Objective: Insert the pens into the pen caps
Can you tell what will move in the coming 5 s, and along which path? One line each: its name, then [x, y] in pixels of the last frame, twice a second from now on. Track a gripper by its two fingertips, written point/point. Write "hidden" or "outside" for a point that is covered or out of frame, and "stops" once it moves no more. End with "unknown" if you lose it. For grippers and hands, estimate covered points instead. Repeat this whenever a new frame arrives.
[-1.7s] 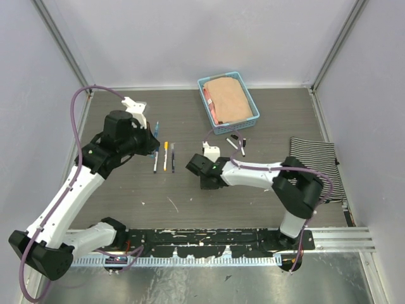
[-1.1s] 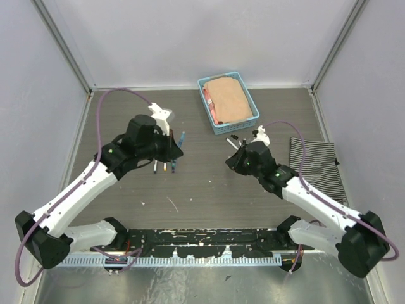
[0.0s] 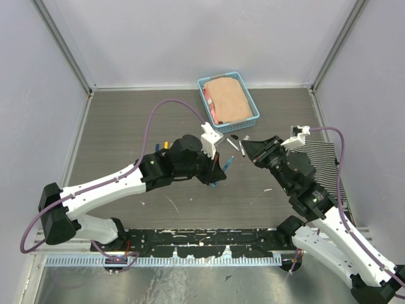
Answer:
teal blue pen: [222, 172] [224, 171] [225, 170] [226, 170] [226, 170] [226, 170] [227, 169] [228, 167] [229, 160] [231, 150] [226, 148]
clear pen cap: [246, 139] [242, 142] [239, 144] [239, 145] [239, 146] [238, 147] [238, 147] [238, 145] [238, 139] [239, 130] [234, 128]
robot's left gripper: [225, 176]/[225, 176] [227, 174]/[227, 174] [227, 174]/[227, 174] [227, 174]/[227, 174] [227, 174]/[227, 174] [227, 173]/[227, 173] [229, 172]/[229, 172] [230, 169]/[230, 169] [232, 165]/[232, 165] [234, 155]/[234, 155] [227, 148]/[227, 148]
robot's right gripper: [243, 141]/[245, 142] [238, 145]/[241, 146] [237, 146]/[239, 147] [236, 147]/[239, 148] [236, 149]/[238, 150] [235, 150]/[237, 151] [236, 149]/[238, 150] [236, 146]/[238, 147] [235, 144]/[237, 145] [232, 142]/[237, 142] [240, 136]/[251, 136]

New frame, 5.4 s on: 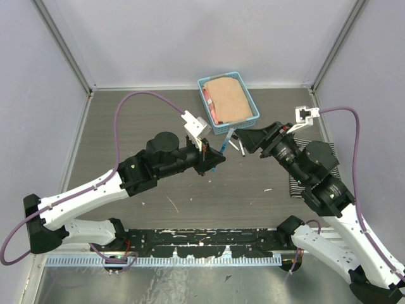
teal blue pen: [221, 153] [224, 157] [225, 158] [227, 158] [224, 159] [214, 168] [199, 182] [187, 187] [179, 190] [192, 180] [208, 167]
clear pen cap: [230, 132] [232, 139] [234, 141] [235, 141] [233, 143] [228, 147] hidden hidden hidden hidden hidden
robot's left gripper: [224, 157]/[224, 157] [227, 161]/[227, 161] [228, 162]/[228, 162] [229, 161]/[229, 161] [228, 161]/[228, 161] [220, 165]/[220, 165] [198, 187]/[198, 187] [183, 196]/[183, 196] [178, 196]/[178, 196] [196, 181]/[196, 181] [212, 167]/[212, 167]
robot's right gripper: [236, 129]/[247, 129] [231, 129]/[238, 130] [230, 129]/[235, 129] [231, 131]/[232, 131] [229, 133]/[231, 133] [220, 142]/[222, 142] [201, 167]/[203, 167] [189, 176]/[191, 177] [184, 176]/[186, 176] [196, 159]/[199, 159] [211, 145]/[213, 145]

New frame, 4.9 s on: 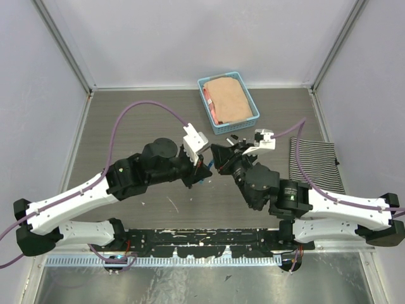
teal blue pen: [208, 168] [209, 162] [210, 155] hidden hidden [184, 157] [182, 160] stops
clear pen cap: hidden hidden [211, 134] hidden hidden hidden hidden hidden hidden hidden [186, 148]
robot's left gripper: [211, 169]/[211, 169] [216, 163]/[216, 163] [215, 153]/[215, 153] [206, 158]/[206, 158] [188, 160]/[188, 160] [185, 160]/[185, 160] [182, 163]/[182, 163] [179, 164]/[180, 164] [177, 162]/[183, 162] [177, 151]/[186, 152] [168, 149]/[178, 151]
robot's right gripper: [210, 147]/[212, 148] [209, 141]/[214, 141] [208, 148]/[219, 146] [218, 148]/[235, 146] [226, 144]/[241, 146] [227, 168]/[241, 170] [226, 171]/[239, 173] [225, 174]/[239, 176] [228, 177]/[243, 177] [225, 165]/[239, 163] [233, 155]/[244, 154]

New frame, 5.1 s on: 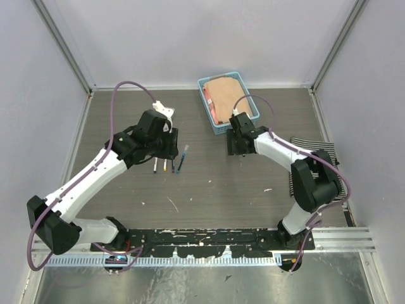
white pen: hidden hidden [232, 144] [229, 147] [204, 174] hidden hidden [203, 201] [203, 201] [203, 201] hidden
robot's left gripper: [167, 150]/[177, 152] [163, 152]/[173, 154] [161, 152]/[171, 155] [160, 151]/[171, 154] [148, 149]/[160, 151] [139, 146]/[153, 148] [139, 147]/[155, 150] [155, 149]/[172, 157] [188, 177]/[198, 194] [197, 187]/[202, 206] [201, 195]/[202, 211]
robot's right gripper: [231, 153]/[242, 152] [228, 147]/[237, 144] [229, 147]/[235, 145] [229, 147]/[231, 146] [204, 176]/[206, 175] [202, 200]/[204, 198] [202, 204]/[206, 198] [220, 174]/[231, 170] [237, 165]/[248, 165] [254, 159]/[266, 158] [266, 160]/[279, 158]

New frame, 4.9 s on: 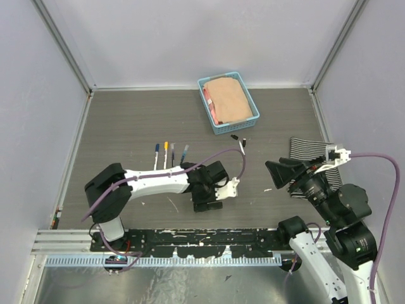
robot's left gripper: [201, 194]/[203, 210] [202, 194]/[202, 207] [204, 199]/[204, 200] [203, 199]/[203, 199] [204, 187]/[204, 188] [209, 183]/[210, 184] [212, 181]/[213, 182] [213, 181]/[213, 182] [212, 181]/[213, 181] [208, 176]/[216, 185] [209, 178]/[213, 184]
robot's right gripper: [267, 160]/[279, 157] [265, 161]/[278, 159] [264, 160]/[277, 158] [268, 157]/[281, 156] [273, 155]/[286, 161] [247, 156]/[257, 162] [220, 168]/[231, 171] [215, 168]/[222, 170] [214, 172]/[216, 172] [216, 171]/[217, 171] [214, 167]/[216, 168]

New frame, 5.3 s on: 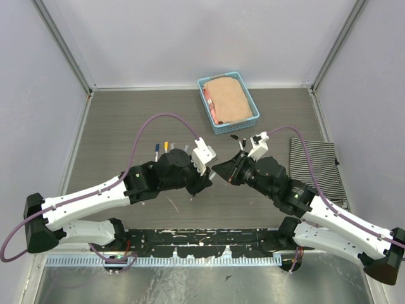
white pen: [211, 177] [207, 170] [182, 153] [171, 151] [166, 154] [165, 155] [165, 155] [165, 155] [157, 152] [151, 148] [151, 148]
robot's left gripper: [210, 180]/[212, 182] [209, 179]/[209, 179] [181, 159]/[181, 159] [165, 162]/[165, 162] [164, 162]/[164, 162] [164, 162]/[164, 162] [164, 162]/[164, 162] [164, 162]/[164, 162] [156, 160]/[156, 160] [150, 156]/[150, 156] [150, 157]/[150, 157]
robot's right gripper: [213, 167]/[215, 168] [216, 164]/[221, 165] [229, 149]/[240, 150] [231, 145]/[242, 144] [227, 140]/[239, 137] [229, 136]/[240, 134] [231, 137]/[238, 135] [230, 138]/[232, 137] [209, 158]/[212, 157] [203, 196]/[205, 194] [206, 199]/[208, 197]

